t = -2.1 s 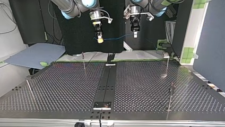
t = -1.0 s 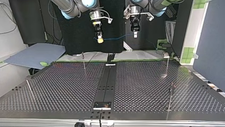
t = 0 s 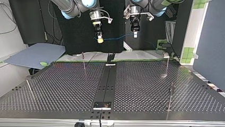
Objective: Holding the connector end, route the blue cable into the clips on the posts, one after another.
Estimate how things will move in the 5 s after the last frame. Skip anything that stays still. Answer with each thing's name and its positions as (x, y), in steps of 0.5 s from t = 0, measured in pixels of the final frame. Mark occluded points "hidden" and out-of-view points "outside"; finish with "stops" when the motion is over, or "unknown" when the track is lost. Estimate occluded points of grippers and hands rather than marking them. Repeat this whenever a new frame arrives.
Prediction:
blue cable: (124, 36) (124, 36) (124, 36) (124, 36) (125, 36) (126, 35) (127, 32) (127, 32) (128, 33) (130, 37) (133, 41)
robot's left gripper: (135, 37) (135, 37) (135, 37) (135, 37) (135, 37) (136, 35) (136, 35) (136, 35) (136, 34) (139, 36) (144, 40)
robot's right gripper: (101, 40) (101, 40) (101, 40) (101, 40) (101, 40) (104, 38) (105, 35) (105, 35) (106, 36) (109, 43) (110, 47)

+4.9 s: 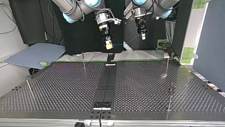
blue cable: (133, 39) (136, 47) (141, 52) (148, 57) (152, 63) (157, 69) (161, 75) (161, 78) (162, 80) (163, 82) (164, 84)
robot's left gripper: (144, 38) (147, 48) (153, 52) (164, 57) (165, 63) (174, 69) (183, 79) (183, 80) (182, 83) (184, 87) (183, 87)
robot's right gripper: (110, 46) (114, 52) (118, 57) (123, 64) (129, 69) (132, 78) (135, 81) (134, 82) (137, 84) (140, 85) (140, 87)

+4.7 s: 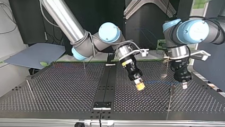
blue cable: (164, 83) (163, 85) (162, 88) (161, 89) (160, 90) (160, 90) (160, 90) (159, 90) (159, 91) stops
robot's left gripper: (185, 87) (182, 88) (184, 92) (184, 94) (184, 96) (184, 100) (183, 98) (182, 95) (180, 91) (180, 86) (176, 77)
robot's right gripper: (141, 86) (138, 88) (134, 91) (130, 92) (126, 94) (125, 97) (124, 98) (122, 98) (121, 99) (119, 99) (118, 99)

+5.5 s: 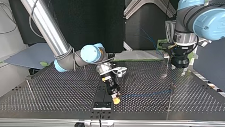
robot's left gripper: (179, 71) (175, 70) (169, 76) (171, 77) (173, 79) (165, 78) (157, 88) (155, 88) (157, 94) (157, 97) (160, 98)
robot's right gripper: (118, 99) (118, 99) (118, 99) (119, 98) (120, 98) (120, 97) stops

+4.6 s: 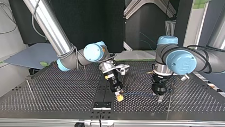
blue cable: (159, 93) (159, 94) (159, 94) (159, 95) (159, 95) (159, 95) (158, 94) (158, 90) (158, 87) (158, 83) (157, 83)
robot's left gripper: (158, 97) (160, 99) (161, 99) (161, 99) (163, 99) (161, 99) (159, 97) (147, 89) (140, 82) (132, 76) (126, 73)
robot's right gripper: (121, 96) (121, 96) (121, 96) (120, 95) (120, 95) (120, 95) (120, 95) (115, 90) (113, 84) (111, 78) (106, 72)

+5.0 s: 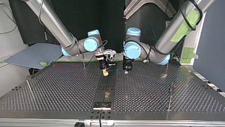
blue cable: (157, 83) (155, 81) (153, 79) (151, 78) (149, 77) (147, 76) (144, 73) (142, 69) (141, 68) (140, 67) (139, 67)
robot's left gripper: (126, 73) (119, 66) (118, 61) (114, 58) (112, 53) (110, 50) (107, 46) (105, 41) (98, 41) (96, 44) (94, 46)
robot's right gripper: (106, 72) (103, 65) (100, 61) (100, 55) (98, 52) (94, 49) (90, 46) (85, 41) (79, 43) (75, 45) (75, 46)

